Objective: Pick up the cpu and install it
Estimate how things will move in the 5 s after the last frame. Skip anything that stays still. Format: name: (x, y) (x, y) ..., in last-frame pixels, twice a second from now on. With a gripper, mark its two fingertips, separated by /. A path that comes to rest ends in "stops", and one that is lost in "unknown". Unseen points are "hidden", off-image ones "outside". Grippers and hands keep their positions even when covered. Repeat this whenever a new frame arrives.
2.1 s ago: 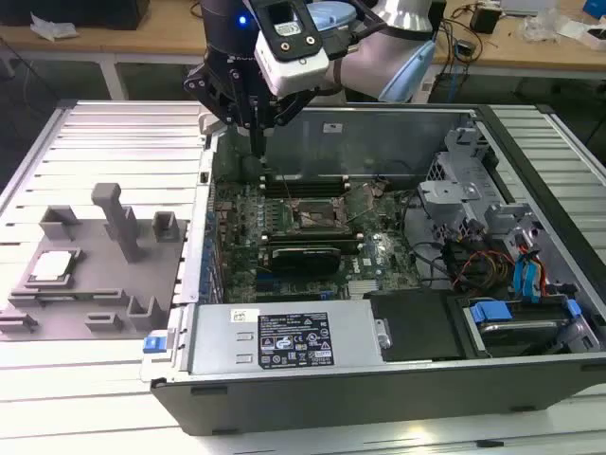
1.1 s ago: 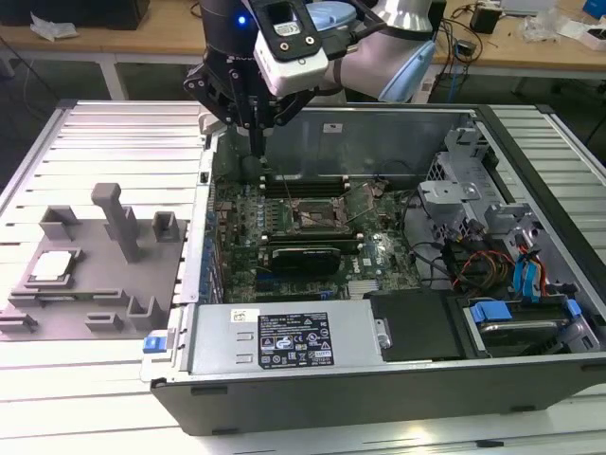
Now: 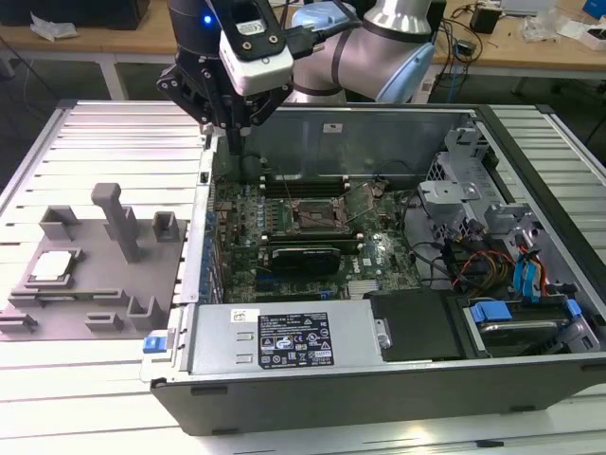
gripper: (238, 153)/(237, 153) (232, 153)/(231, 153) (221, 153)/(221, 153) (208, 153)/(208, 153) (200, 153)/(200, 153) (190, 153)/(189, 153) (179, 152)/(178, 152) (168, 152)/(167, 152) (159, 152)/(158, 152) (156, 152)/(156, 152) (153, 152)/(152, 152)

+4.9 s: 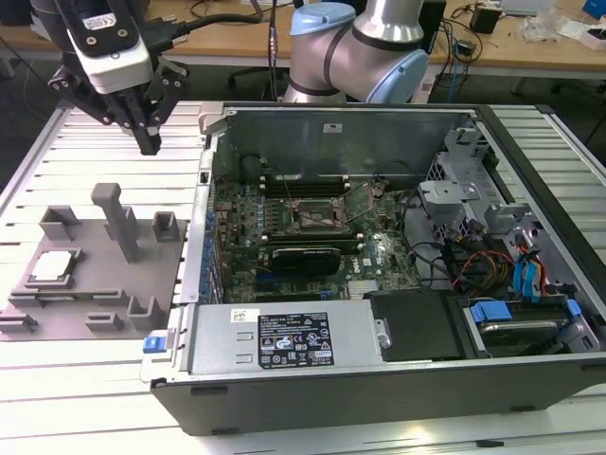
gripper: (154, 152)/(153, 152) (148, 153)/(148, 153) (141, 152)/(141, 153) (136, 152)/(135, 152) (130, 153)/(130, 153) (126, 152)/(126, 152) (121, 152)/(120, 152) (109, 152)/(108, 152) (96, 153)/(96, 153) (88, 155)/(88, 155) (83, 156)/(83, 156)

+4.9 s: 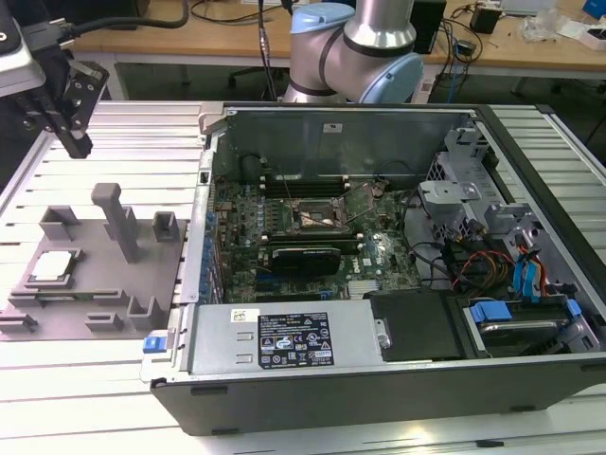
gripper: (84, 156)/(84, 156) (79, 156)/(79, 156) (74, 157)/(73, 157) (65, 158)/(64, 158) (60, 158)/(59, 158) (55, 160)/(55, 160) (52, 165)/(52, 165) (49, 172)/(48, 172) (47, 179)/(47, 179) (45, 187)/(44, 187) (46, 196)/(45, 196)

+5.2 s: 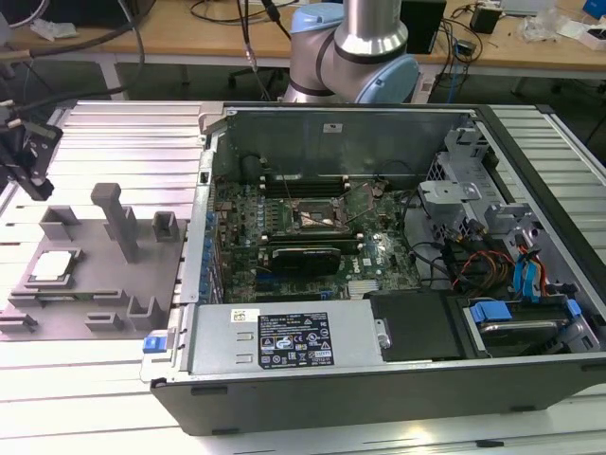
gripper: (46, 198)/(45, 198) (46, 204)/(46, 204) (47, 205)/(46, 205) (47, 206)/(46, 206) (45, 206)/(45, 206) (43, 208)/(43, 208) (41, 209)/(41, 209) (38, 211)/(38, 211) (37, 213)/(37, 213) stops

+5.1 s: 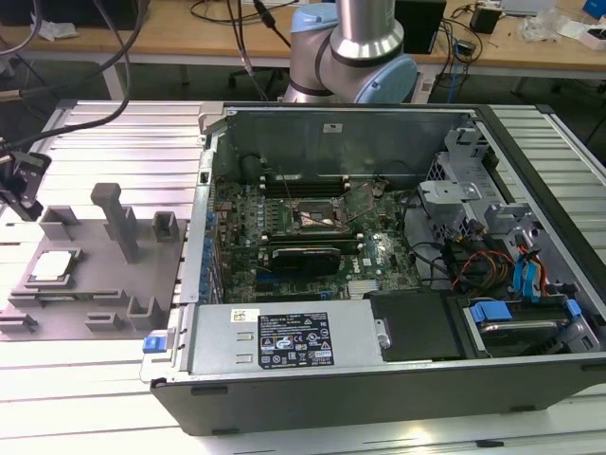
gripper: (36, 218)/(35, 218) (36, 221)/(36, 221) (36, 227)/(36, 227) (36, 230)/(35, 230) (37, 232)/(36, 232) (39, 238)/(38, 238) (42, 245)/(41, 245) (45, 251)/(44, 251) (47, 258)/(46, 258) (49, 263)/(49, 263) (49, 264)/(49, 264)

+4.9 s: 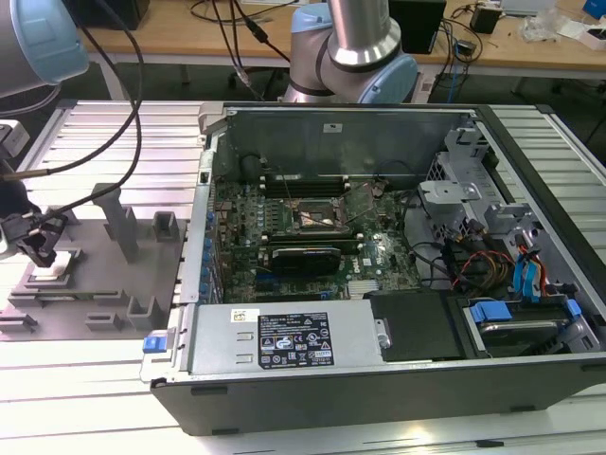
gripper: (49, 264)/(49, 264) (51, 264)/(48, 264) (61, 264)/(37, 263) (63, 264)/(35, 263) (64, 264)/(36, 264) (65, 266)/(37, 265) (66, 266)/(35, 265) (70, 265)/(29, 264) (72, 265)/(31, 264) stops

